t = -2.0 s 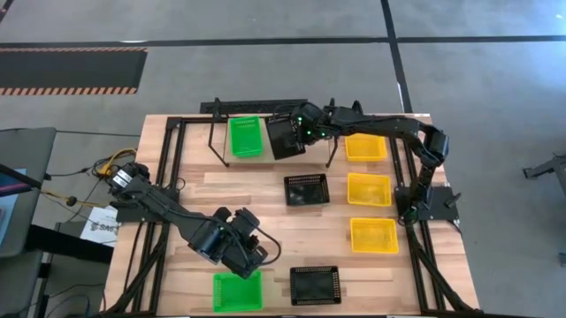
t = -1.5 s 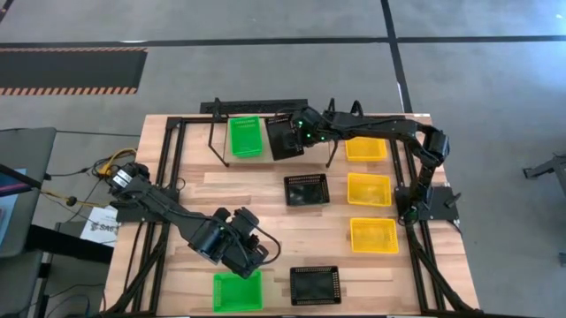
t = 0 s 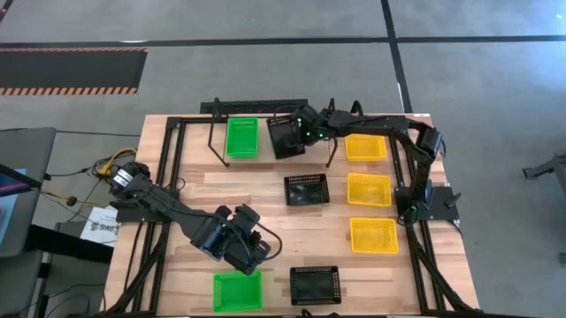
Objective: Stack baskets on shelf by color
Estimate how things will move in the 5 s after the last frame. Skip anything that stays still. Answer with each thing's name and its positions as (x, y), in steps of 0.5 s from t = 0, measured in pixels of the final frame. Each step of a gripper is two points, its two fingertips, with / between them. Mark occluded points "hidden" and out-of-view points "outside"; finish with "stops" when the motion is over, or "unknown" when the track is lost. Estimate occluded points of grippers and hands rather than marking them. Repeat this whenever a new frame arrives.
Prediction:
robot's right gripper: (295, 141)/(295, 141) (294, 141)/(295, 141) (291, 141)/(295, 140) (288, 138)/(293, 137) (291, 139)/(297, 138) (293, 137)/(299, 136) (295, 150)/(297, 148) (304, 156)/(304, 156) (313, 151)/(313, 151) (306, 153)/(306, 153) (301, 165)/(301, 165)

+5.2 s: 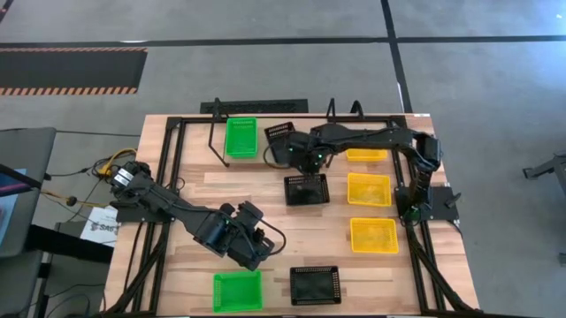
black plastic basket: (284, 143) (284, 143) (284, 142) (287, 137) (287, 137) (286, 138) (286, 140) (286, 140) (286, 140) (281, 138) (275, 134)
robot's left gripper: (255, 225)/(262, 230) (255, 225)/(262, 230) (256, 225)/(262, 230) (257, 223)/(263, 228) (257, 222)/(263, 227) (257, 222)/(263, 227) (257, 222)/(263, 227) (258, 214)/(265, 219) (254, 208)/(261, 213) stops
robot's right gripper: (305, 169)/(305, 169) (304, 155)/(304, 155) (302, 152)/(302, 152) (297, 148)/(297, 148) (293, 135)/(293, 135) (284, 138)/(284, 138) (284, 139)/(284, 139) (293, 136)/(293, 136) (287, 133)/(287, 133) (280, 132)/(280, 132) (282, 151)/(282, 151)

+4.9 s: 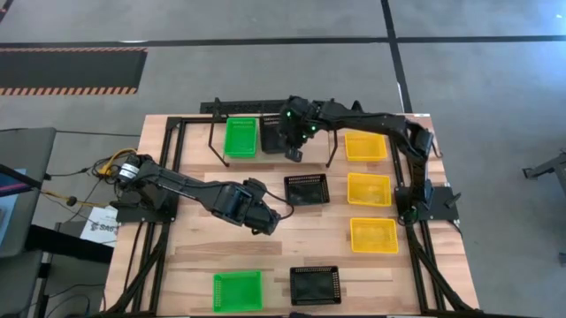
black plastic basket: (306, 190) (306, 190) (306, 190) (306, 190) (306, 190) (306, 190) (306, 190) (301, 194) (301, 176) (297, 145) (286, 137)
robot's left gripper: (255, 206)/(262, 210) (254, 206)/(261, 211) (268, 204)/(273, 211) (291, 205)/(294, 213) (302, 208)/(304, 215) (301, 199)/(304, 208) (299, 200)/(303, 209) (297, 210)/(298, 216) (304, 200)/(304, 200) (281, 167)/(281, 167) (283, 140)/(283, 140)
robot's right gripper: (283, 146)/(283, 146) (304, 154)/(304, 154) (348, 145)/(348, 145) (372, 152)/(372, 152) (366, 158)/(366, 158) (366, 160)/(366, 157) (375, 152)/(375, 148) (373, 149)/(373, 146) (368, 151)/(368, 147) stops

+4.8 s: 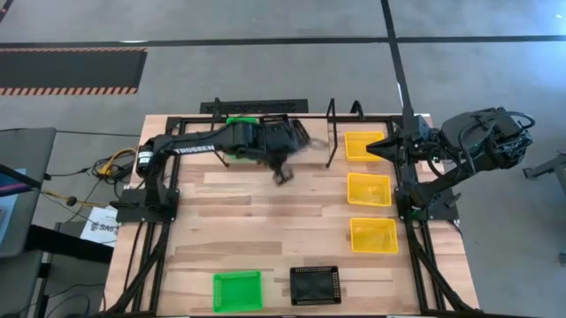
black plastic basket: (289, 140) (281, 133) (275, 128) (275, 128) (277, 130) (276, 131) (276, 135) (277, 140) stops
robot's left gripper: (282, 158)/(282, 158) (283, 138)/(283, 138) (290, 133)/(290, 133) (298, 129)/(298, 129) (296, 129)/(296, 129) (291, 132)/(291, 132) (289, 138)/(289, 138) (291, 147)/(291, 147) (293, 146)/(293, 146) (293, 142)/(295, 143) (293, 128)/(302, 128)
robot's right gripper: (368, 151)/(368, 147) (371, 142)/(372, 138) (399, 94)/(400, 93) (407, 90)/(407, 90) (411, 91)/(411, 91) (421, 88)/(421, 87) (421, 92)/(421, 92) stops

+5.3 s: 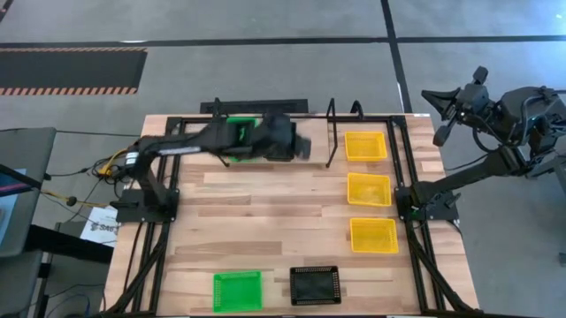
yellow plastic basket: (374, 235) (374, 235) (374, 235) (374, 235) (375, 237) (377, 241) (378, 242) (378, 242) (375, 240) (350, 224) (322, 187)
robot's left gripper: (299, 137)/(306, 140) (301, 195)/(306, 202) (285, 198)/(289, 206) (285, 197)/(289, 204) (286, 197)/(290, 205) (285, 197)/(290, 205) (286, 194)/(291, 200) (287, 194)/(293, 200) (289, 192)/(294, 198) (285, 176)/(290, 182) (259, 169)/(264, 176)
robot's right gripper: (420, 95)/(420, 95) (411, 119)/(411, 118) (384, 181)/(384, 181) (377, 208)/(378, 206) (363, 214)/(366, 205) (371, 222)/(374, 212) (372, 228)/(374, 218) (378, 235)/(378, 225) (376, 233)/(376, 228) (356, 221)/(356, 221) (319, 152)/(319, 152)

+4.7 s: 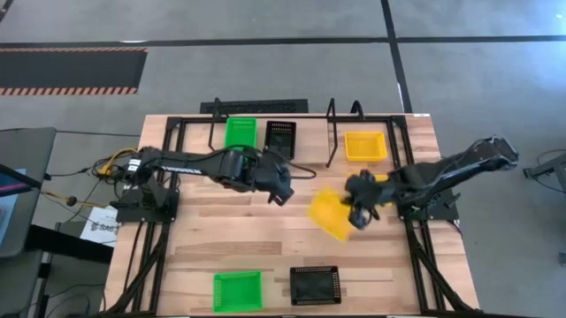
yellow plastic basket: (334, 214) (314, 169) (298, 134) (304, 136) (307, 137) (307, 137) (308, 150) (309, 154) (304, 137) stops
robot's left gripper: (274, 170)/(280, 176) (250, 165)/(253, 173) (224, 154)/(228, 162) (193, 159)/(198, 165) (192, 158)/(198, 164) (193, 157)/(198, 163) stops
robot's right gripper: (339, 201)/(339, 201) (309, 141)/(309, 141) (311, 128)/(312, 128) (318, 137)/(318, 137) (318, 138)/(318, 138) (317, 133)/(317, 133) (321, 151)/(321, 151) (323, 158)/(323, 158) (314, 138)/(314, 138) stops

